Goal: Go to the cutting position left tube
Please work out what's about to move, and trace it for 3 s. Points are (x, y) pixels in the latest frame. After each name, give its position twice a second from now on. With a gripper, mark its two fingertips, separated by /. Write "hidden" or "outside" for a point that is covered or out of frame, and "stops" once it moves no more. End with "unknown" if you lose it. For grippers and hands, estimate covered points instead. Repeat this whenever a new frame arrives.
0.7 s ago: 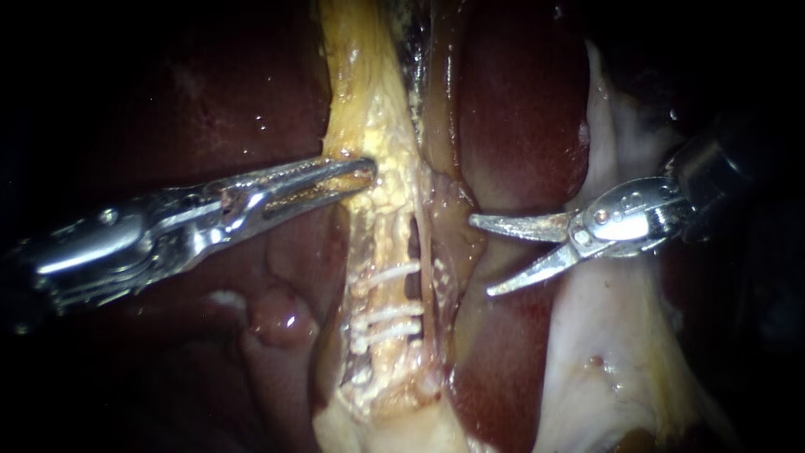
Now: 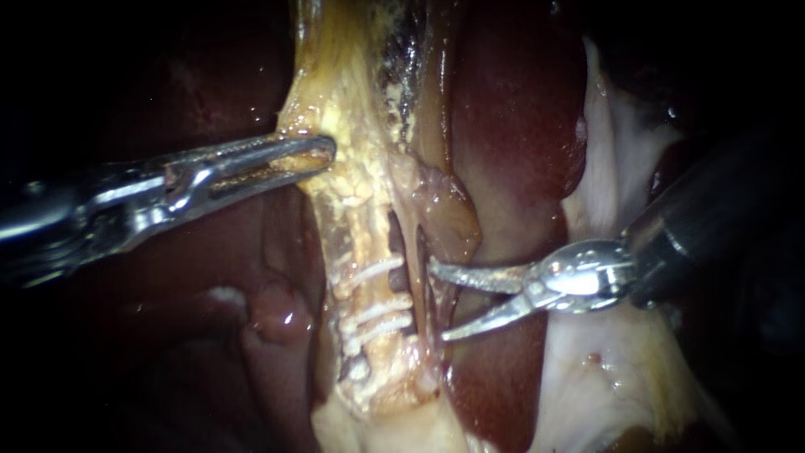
yellow gallbladder with clipped duct: (352, 180) (342, 177) stops
left gripper: (335, 145)/(328, 162) (321, 137)/(314, 156) (314, 145)/(308, 164) (309, 145)/(303, 165) (302, 140)/(297, 160) (301, 135)/(296, 155) (307, 140)/(302, 159)
right gripper: (430, 266)/(443, 336) (389, 279)/(402, 341) (379, 272)/(383, 328) (369, 277)/(357, 333) (359, 285)/(342, 350) (351, 294)/(336, 364) (343, 298)/(323, 352)

